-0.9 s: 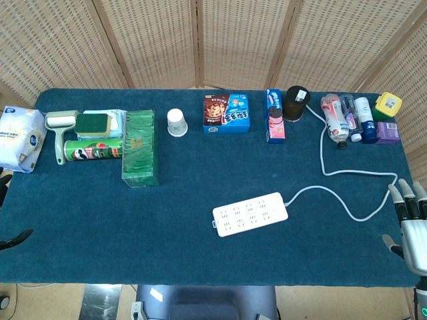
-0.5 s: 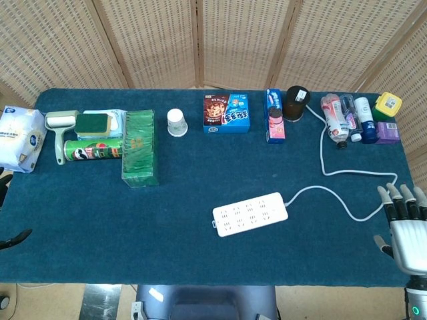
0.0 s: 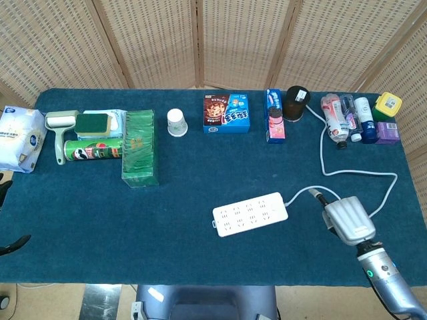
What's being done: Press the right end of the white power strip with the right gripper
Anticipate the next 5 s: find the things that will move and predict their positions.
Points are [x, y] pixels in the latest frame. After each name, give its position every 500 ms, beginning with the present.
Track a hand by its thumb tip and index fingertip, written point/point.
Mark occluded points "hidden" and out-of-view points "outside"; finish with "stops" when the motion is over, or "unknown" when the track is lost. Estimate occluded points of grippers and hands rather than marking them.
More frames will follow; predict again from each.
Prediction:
left robot hand: [31, 235]/[12, 181] [31, 235]/[13, 181] [39, 236]/[23, 183] [40, 235]/[25, 181] [39, 234]/[23, 181] [37, 234]/[21, 180] [37, 234]/[20, 180] [37, 233]/[21, 179] [37, 233]/[21, 179] [37, 234]/[21, 181] [37, 237]/[21, 184]
right robot hand: [331, 229]/[310, 190] [298, 227]/[280, 200] [287, 228]/[270, 204] [287, 227]/[271, 205] [286, 228]/[271, 206] [287, 228]/[272, 206] [288, 227]/[273, 205] [288, 226]/[273, 204] [287, 226]/[272, 204] [290, 222]/[275, 197] [310, 218]/[297, 184]

